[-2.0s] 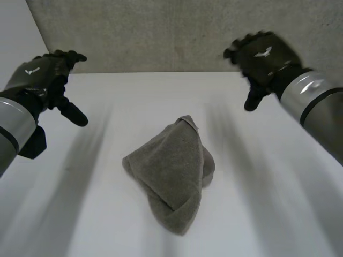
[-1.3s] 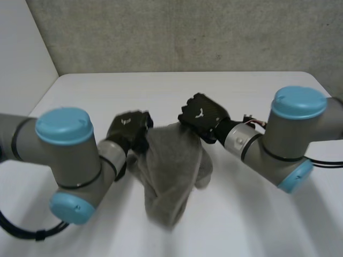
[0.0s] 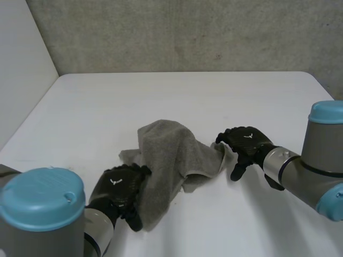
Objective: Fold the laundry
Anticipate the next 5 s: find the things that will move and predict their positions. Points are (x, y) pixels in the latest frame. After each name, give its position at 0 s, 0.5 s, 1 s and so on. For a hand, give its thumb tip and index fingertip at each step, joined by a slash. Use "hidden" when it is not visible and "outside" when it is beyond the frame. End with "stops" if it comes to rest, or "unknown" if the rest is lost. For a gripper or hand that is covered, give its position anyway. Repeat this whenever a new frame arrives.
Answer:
gray towel: (170, 164) (174, 159) (167, 89) (162, 105) (161, 147) (161, 146) (162, 144) (164, 141) (170, 147) (171, 74) (174, 67)
left robot hand: (138, 228)/(149, 172) (140, 199)/(148, 164) (110, 81)/(116, 65) (102, 109)/(109, 93) (98, 179)/(115, 138) (91, 214)/(106, 176) (96, 199)/(106, 171) (88, 166)/(94, 149) (83, 175)/(95, 159) (71, 93)/(81, 74) (77, 84)/(86, 62)
right robot hand: (234, 178)/(218, 141) (229, 155)/(219, 135) (253, 71)/(246, 57) (251, 117)/(240, 102) (245, 173)/(235, 157) (245, 173)/(236, 158) (244, 175)/(236, 160) (246, 168)/(239, 154) (264, 170)/(247, 155) (277, 87)/(265, 71) (273, 83)/(263, 66)

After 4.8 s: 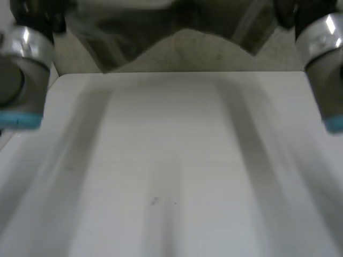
gray towel: (171, 19) (178, 139) (180, 140) (181, 139) (181, 138) (191, 157) (193, 157) (188, 145) (188, 145) (202, 148) (206, 152)
left robot hand: (62, 28)/(70, 8) (99, 168)/(111, 143) (87, 173)/(102, 148) (87, 169)/(101, 143) (74, 167)/(84, 145) (64, 190)/(83, 165) (86, 153)/(101, 132) (100, 126)/(113, 96) (96, 140)/(109, 98) (94, 148)/(106, 98) (94, 147)/(105, 96)
right robot hand: (285, 24)/(277, 8) (256, 173)/(242, 154) (272, 180)/(265, 160) (280, 171)/(274, 158) (287, 168)/(282, 157) (322, 188)/(302, 167) (296, 146)/(282, 127) (277, 119)/(269, 94) (286, 150)/(278, 128) (308, 152)/(300, 131) (260, 148)/(245, 127)

